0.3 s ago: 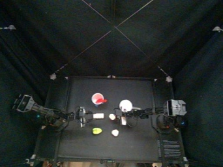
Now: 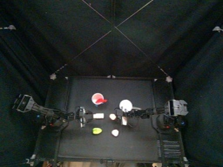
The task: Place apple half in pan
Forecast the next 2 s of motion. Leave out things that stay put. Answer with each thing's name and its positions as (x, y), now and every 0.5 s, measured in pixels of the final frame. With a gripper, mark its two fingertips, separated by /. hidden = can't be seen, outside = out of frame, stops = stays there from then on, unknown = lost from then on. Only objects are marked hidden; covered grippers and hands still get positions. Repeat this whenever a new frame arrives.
apple half: (113, 117) (120, 112) (125, 108) (127, 108) (127, 108)
robot's right gripper: (114, 121)/(114, 114) (121, 118)/(122, 111) (125, 113)/(127, 107) stops

